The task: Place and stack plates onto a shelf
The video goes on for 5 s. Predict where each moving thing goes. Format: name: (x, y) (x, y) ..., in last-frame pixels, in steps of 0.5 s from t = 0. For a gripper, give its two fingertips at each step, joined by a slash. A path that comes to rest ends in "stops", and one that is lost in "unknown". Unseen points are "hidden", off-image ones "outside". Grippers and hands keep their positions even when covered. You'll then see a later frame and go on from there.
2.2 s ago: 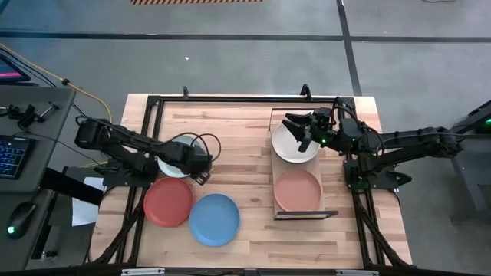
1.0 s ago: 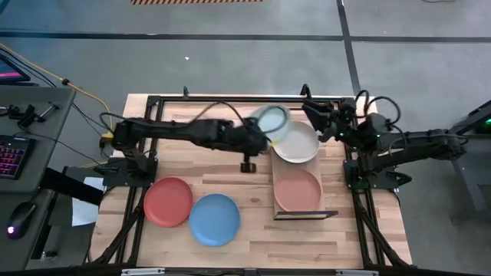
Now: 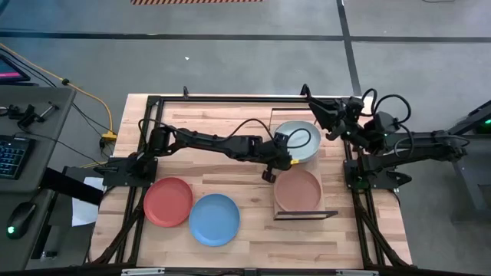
pink plate: (298, 191) (298, 191) (298, 191) (298, 191) (298, 191) (298, 191) (300, 196) (297, 165) (295, 146) (295, 142) (295, 140)
robot's left gripper: (288, 159)/(287, 160) (290, 158)/(289, 159) (287, 148)/(286, 156) (262, 138)/(263, 145) (234, 133)/(236, 139) (234, 132)/(236, 138) (232, 131)/(233, 137) (226, 121)/(227, 128) stops
robot's right gripper: (310, 103)/(310, 99) (309, 104)/(308, 99) (308, 104)/(308, 99) (292, 135)/(294, 132) (317, 185)/(323, 182) (313, 186)/(320, 183) (318, 186)/(318, 186) (315, 155)/(315, 155) (320, 146)/(320, 146) (316, 144)/(316, 144) (315, 142)/(319, 144)

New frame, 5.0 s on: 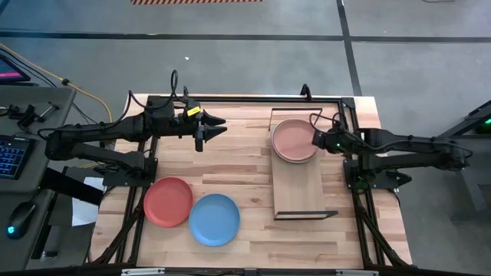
red plate: (169, 202) (169, 202) (169, 202) (169, 202) (169, 202) (169, 202) (167, 200) (172, 194) (198, 162) (244, 153) (296, 168)
robot's left gripper: (226, 121)/(227, 128) (226, 127)/(227, 134) (225, 139)/(225, 146) (188, 172)/(193, 176) (185, 188)/(192, 191) (185, 190)/(193, 190) (186, 190)/(191, 189) (189, 188)/(189, 188) (210, 170)/(210, 170) (248, 154)/(248, 154) (276, 185)/(276, 185)
robot's right gripper: (315, 142)/(319, 144) (307, 129)/(311, 129) (288, 126)/(289, 124) (288, 126)/(289, 124) (287, 127)/(289, 125) (288, 127)/(289, 124) (288, 125)/(290, 122) (288, 125)/(290, 122) (288, 125)/(290, 123) (298, 118)/(299, 116) (315, 110)/(316, 108)

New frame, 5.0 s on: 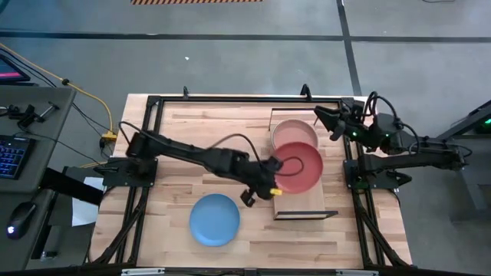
red plate: (296, 168) (298, 184) (298, 188) stops
blue plate: (215, 219) (215, 219) (215, 219) (215, 219) (215, 219) (215, 219) (215, 219) (215, 219) (215, 219) (216, 221) (224, 199)
robot's left gripper: (276, 185)/(276, 185) (279, 200)/(279, 200) (279, 205)/(279, 206) (282, 200)/(278, 205) (262, 160)/(261, 168) (239, 160)/(240, 167) (215, 179)/(216, 185) (200, 199)/(201, 206) (186, 211)/(191, 214) (188, 215)/(193, 216) (202, 206)/(202, 206)
robot's right gripper: (315, 110)/(316, 108) (313, 113)/(315, 111) (313, 113)/(315, 111) (313, 114)/(314, 112) (313, 114)/(314, 112) (305, 121)/(307, 119) (301, 125)/(303, 123) (300, 128)/(302, 126) (297, 131)/(299, 129) stops

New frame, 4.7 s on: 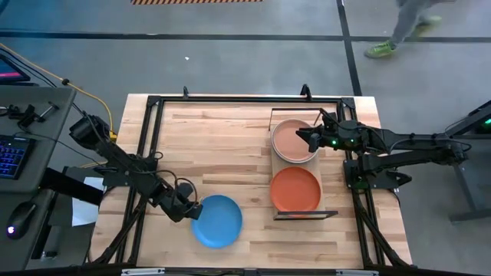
blue plate: (216, 222) (229, 185) (261, 171) (278, 180) (294, 189) stops
robot's left gripper: (194, 215)/(194, 215) (207, 182)/(207, 182) (239, 161)/(239, 161) (271, 167)/(271, 168) (276, 173)/(277, 175) (275, 165)/(278, 169) (249, 119)/(252, 124) (228, 124)/(231, 126) stops
robot's right gripper: (297, 132)/(299, 130) (297, 132)/(300, 130) (298, 129)/(300, 128) (298, 128)/(301, 127) (298, 128)/(301, 127) (298, 128)/(301, 127) (304, 143)/(308, 143) (318, 138)/(324, 137) (313, 140)/(319, 139) (315, 139)/(317, 139) (318, 138)/(319, 138)

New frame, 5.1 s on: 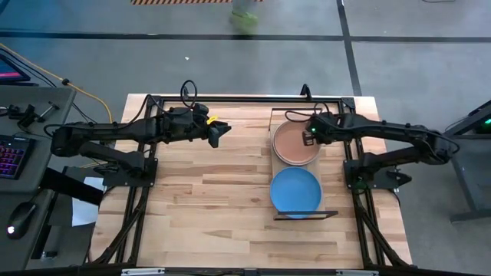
robot's left gripper: (228, 124)/(231, 127) (228, 124)/(231, 127) (228, 124)/(231, 127) (227, 124)/(231, 127) (227, 124)/(231, 127) (227, 124)/(230, 127) (234, 131)/(235, 136) (234, 141)/(234, 146) (213, 137)/(213, 137) (201, 146)/(201, 147) (196, 146)/(196, 146)
robot's right gripper: (319, 137)/(319, 137) (321, 135)/(321, 135) (320, 135)/(320, 135) (319, 136)/(319, 136) (317, 137)/(318, 137) (317, 136)/(323, 136) (306, 135)/(310, 133) (291, 135)/(294, 131) (292, 135)/(294, 130) (294, 136)/(295, 132) (301, 140)/(302, 136)

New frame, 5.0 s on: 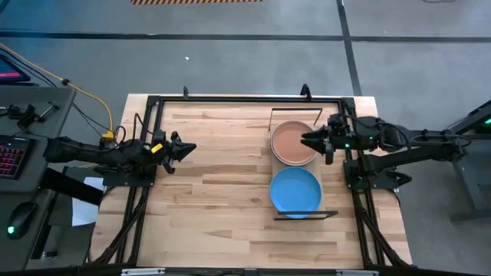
robot's right gripper: (301, 140)/(302, 136) (306, 157)/(306, 156) (316, 155)/(316, 155) (310, 161)/(310, 161) stops

